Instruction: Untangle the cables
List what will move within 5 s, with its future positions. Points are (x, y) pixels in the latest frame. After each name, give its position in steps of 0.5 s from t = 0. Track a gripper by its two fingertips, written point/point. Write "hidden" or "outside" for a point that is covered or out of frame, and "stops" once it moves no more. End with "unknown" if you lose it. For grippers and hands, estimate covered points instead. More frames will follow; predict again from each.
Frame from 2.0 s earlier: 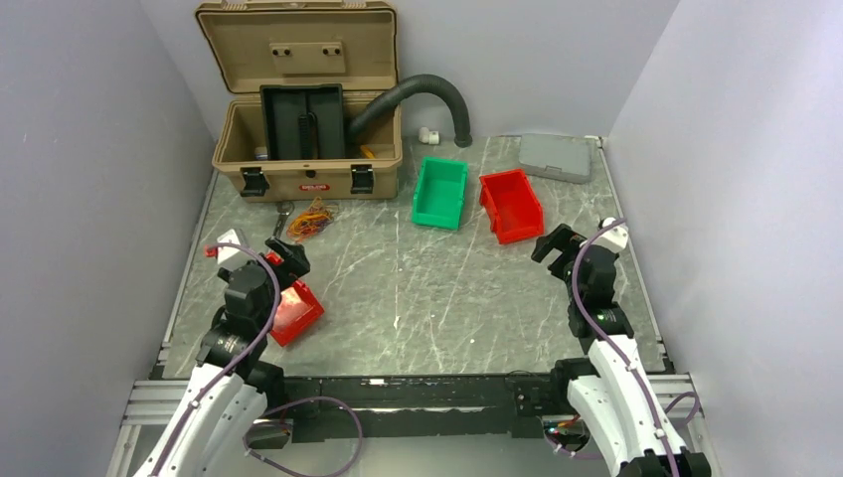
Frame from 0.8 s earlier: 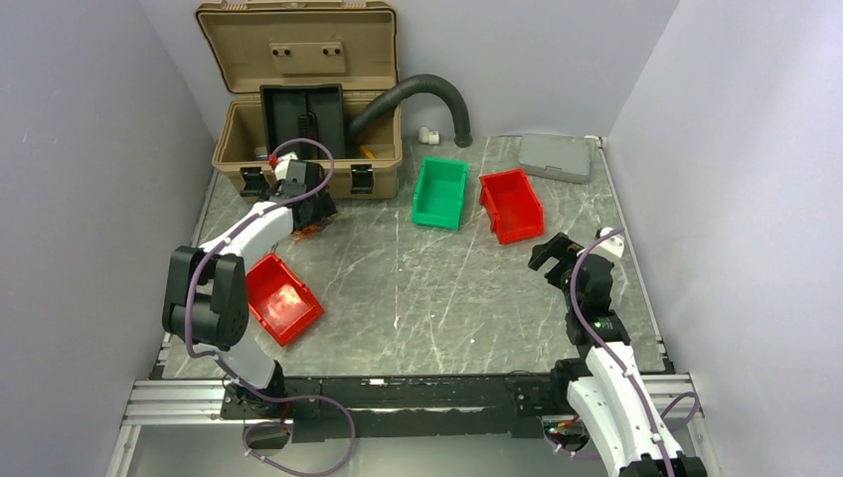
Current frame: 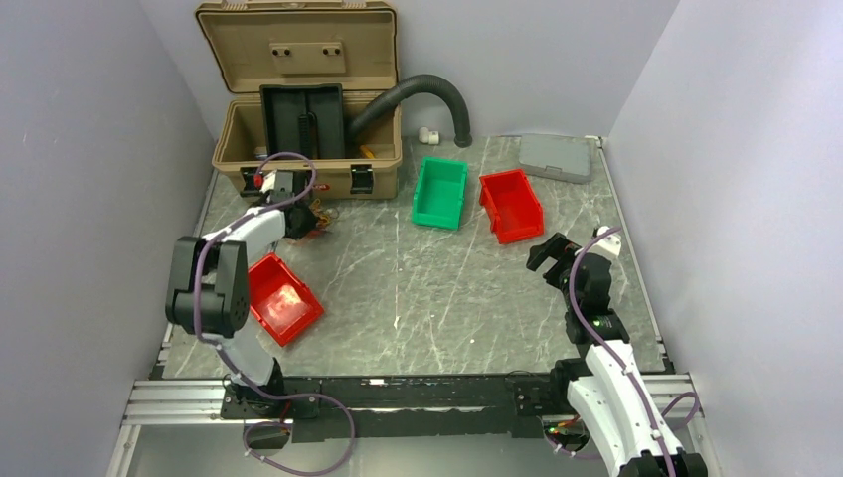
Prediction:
tangled yellow and purple cables: (312, 220) (400, 251) (434, 285) (422, 294) (419, 291) (416, 291) (408, 291) (405, 290) (405, 288) (415, 280) (429, 281)
thin orange cable: (312, 221) (400, 253) (434, 287) (423, 295) (419, 293) (417, 291) (417, 287) (414, 287) (413, 286) (422, 279) (440, 275)
thin orange cable: (312, 221) (400, 251) (434, 285) (422, 294) (416, 293) (415, 291) (406, 290) (403, 289) (403, 287) (410, 279) (429, 276)
robot's left gripper: (311, 228)/(311, 228) (391, 244)/(391, 244) (431, 272)/(431, 272) (415, 281)/(426, 287) (397, 268)/(414, 274) (396, 288)/(410, 290) (374, 288)/(374, 288) (369, 288)/(369, 288) (380, 292)/(380, 292) (370, 289)/(370, 289) (351, 277)/(354, 277)
robot's right gripper: (534, 248)/(565, 264) (488, 254)/(513, 255) (447, 278)/(465, 269) (450, 283)/(469, 276) (433, 291)/(448, 284) (426, 290)/(432, 288) (461, 276)/(462, 276) (475, 276)/(485, 275) (429, 288)/(449, 282) (439, 282)/(440, 282) (491, 263)/(492, 263)

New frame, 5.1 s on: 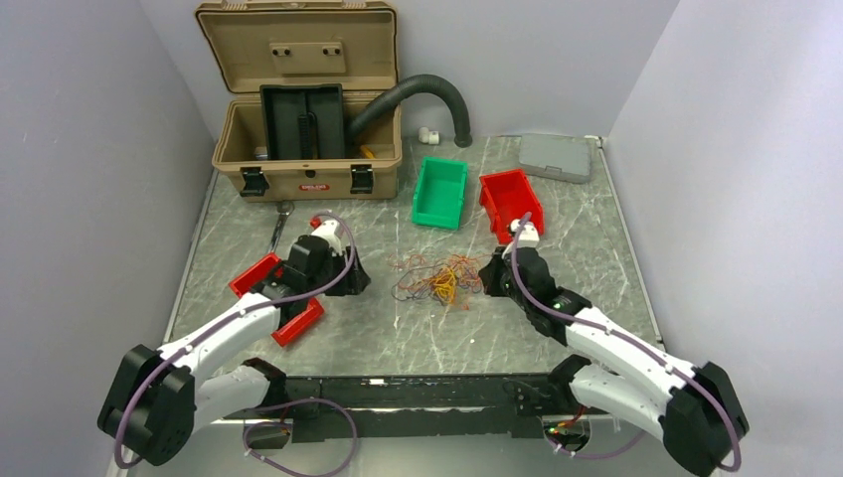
tangled yellow and purple cables: (433, 282) (436, 295) (439, 296) (436, 298) (427, 279) (420, 296) (418, 304) (418, 308) (420, 305) (420, 294) (414, 284)
thin orange cable: (447, 274) (452, 291) (454, 293) (452, 289) (453, 268) (439, 290) (438, 300) (437, 303) (442, 300) (449, 290) (447, 282)
thin orange cable: (436, 275) (444, 294) (445, 296) (444, 294) (440, 272) (429, 294) (424, 302) (423, 305) (425, 301) (426, 291) (422, 282)
robot's left gripper: (349, 279)/(369, 279) (398, 267)/(419, 276) (425, 295)/(439, 302) (428, 304)/(428, 304) (400, 280)/(400, 280) (403, 294)/(403, 294) (396, 285)/(412, 294) (412, 269)/(430, 278) (428, 296)/(433, 298) (390, 272)/(390, 272) (397, 282)/(399, 283)
robot's right gripper: (481, 271)/(482, 271) (459, 279)/(485, 277) (459, 279)/(488, 277) (463, 290)/(465, 290) (494, 266)/(494, 266) (453, 276)/(474, 271) (439, 284)/(459, 279) (440, 288)/(460, 289) (460, 300)/(461, 300) (499, 275)/(500, 275) (468, 273)/(493, 274)

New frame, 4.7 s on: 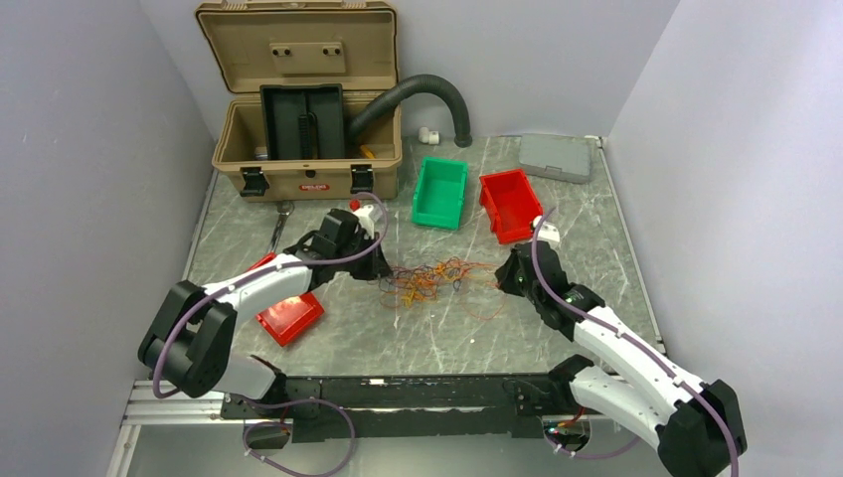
tangled yellow and purple cables: (416, 283) (411, 285) (408, 286) (396, 278) (385, 274) (379, 276) (367, 286) stops
thin orange cable: (452, 281) (442, 282) (436, 283) (439, 275) (445, 268) (461, 257) (493, 262) (483, 273) (470, 283) (452, 286) (447, 288)
thin orange cable: (424, 282) (419, 283) (416, 283) (410, 276) (401, 271) (394, 269) (383, 281) stops
robot's left gripper: (392, 274)/(392, 274) (391, 275)/(408, 281) (404, 262)/(425, 269) (420, 277)/(420, 277) (391, 257)/(391, 257) (370, 262)/(370, 262) (343, 278)/(343, 278) (362, 267)/(362, 267) stops
robot's right gripper: (498, 271)/(500, 272) (459, 278)/(483, 276) (447, 273)/(466, 273) (464, 277)/(464, 277) (514, 250)/(515, 250) (567, 221)/(568, 222) (625, 228)/(625, 228) (553, 234)/(553, 234) (547, 264)/(560, 271) (476, 264)/(506, 265) (438, 274)/(463, 266)

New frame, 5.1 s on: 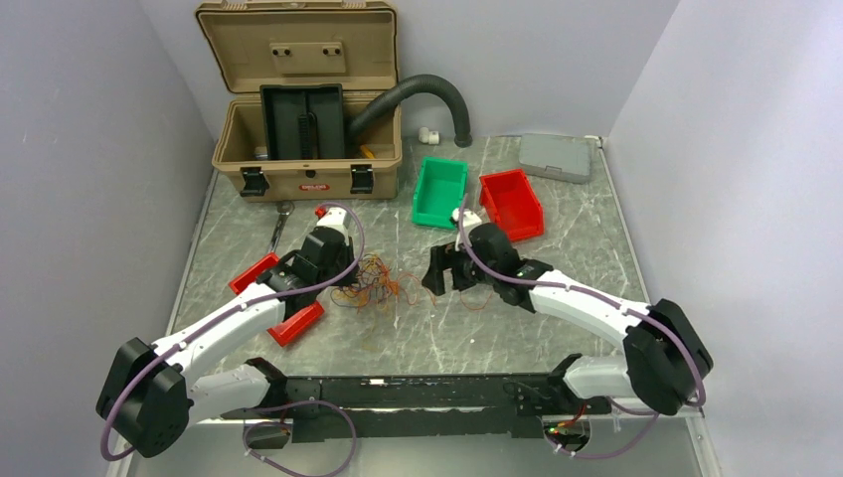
tangled yellow and purple cables: (364, 283) (364, 283) (347, 288) (346, 289) (347, 287) stops
thin orange cable: (445, 289) (441, 289) (458, 281) (474, 284) (470, 291) (442, 289) (434, 288) (435, 285) (436, 283) (445, 281) (461, 280)
thin orange cable: (378, 283) (378, 283) (364, 285) stops
robot's left gripper: (356, 267)/(356, 267) (356, 267)/(356, 267) (327, 273)/(327, 273) (325, 273)/(325, 273) (331, 265)/(331, 265) (335, 265)/(335, 265) (335, 264)/(335, 264) (336, 264)/(336, 264) (333, 267)/(333, 267) (314, 272)/(314, 272) (321, 269)/(321, 269)
robot's right gripper: (423, 282)/(450, 271) (430, 286)/(439, 284) (530, 252)/(530, 252) (554, 266)/(555, 266) (534, 263)/(552, 271) (488, 260)/(517, 261) (414, 273)/(436, 255) (369, 284)/(385, 266) (389, 287)/(389, 286) (504, 251)/(504, 251) (493, 269)/(529, 278)

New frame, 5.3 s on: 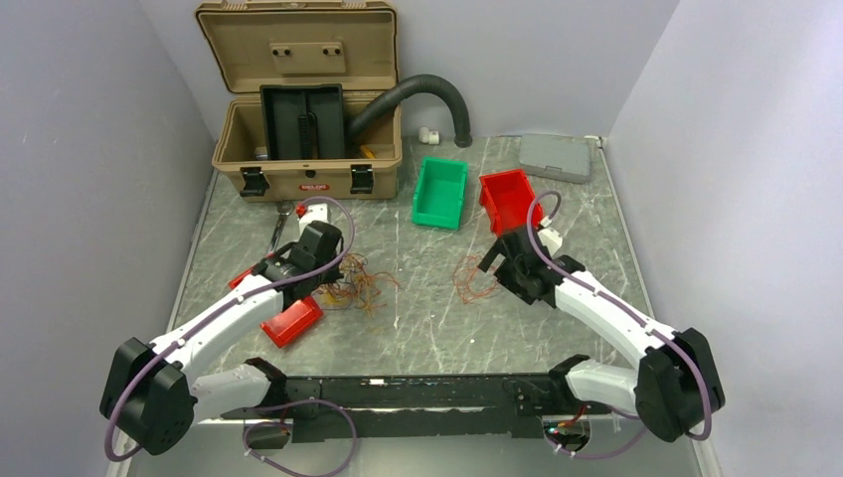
thin orange cable: (473, 279) (473, 279) (471, 279) (472, 276) (463, 239) (490, 214) (501, 200) (508, 202) stops
robot's left gripper: (331, 267)/(331, 267) (335, 266)/(335, 266) (336, 265)/(336, 265) (336, 265)/(336, 265) (339, 262)/(339, 262) (343, 262)/(343, 262) (348, 264)/(348, 264) (348, 269)/(348, 269) (349, 270)/(349, 270) (352, 270)/(352, 270) (357, 270)/(357, 270)
robot's right gripper: (483, 266)/(514, 288) (469, 270)/(495, 293) (461, 265)/(489, 285) (475, 273)/(476, 274) (453, 234)/(453, 234) (494, 193)/(494, 194) (496, 189)/(497, 189) (514, 189)/(514, 189) (492, 202)/(500, 205) (501, 186)/(528, 196) (439, 277)/(461, 270)

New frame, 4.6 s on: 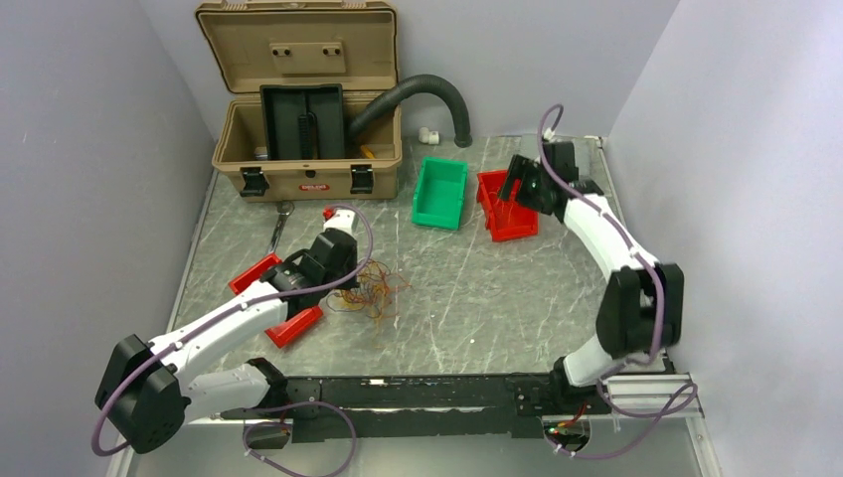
tangled yellow and purple cables: (362, 287) (364, 287) (364, 287) (360, 288) (353, 289) (346, 292) (343, 296) (347, 300) stops
thin orange cable: (379, 285) (379, 285) (379, 286) (389, 280) (409, 269) (437, 258) (463, 249) (462, 228) (482, 195) (517, 162) (619, 184)
robot's left gripper: (354, 271)/(354, 271) (358, 270)/(358, 270) (359, 269)/(359, 269) (357, 271)/(357, 271) (334, 270)/(334, 270) (318, 278)/(326, 276) (315, 279)/(325, 277) (326, 259)/(363, 261) (370, 244)/(403, 257) (373, 267)/(389, 270) (361, 259)/(378, 260)
robot's right gripper: (497, 196)/(524, 204) (435, 286)/(456, 278) (404, 275)/(428, 284) (398, 288)/(401, 291) (464, 250)/(464, 251) (556, 230)/(557, 230) (619, 210)/(620, 210) (528, 197)/(529, 197) (510, 148)/(511, 148) (579, 128)/(580, 129) (610, 162)/(610, 162)

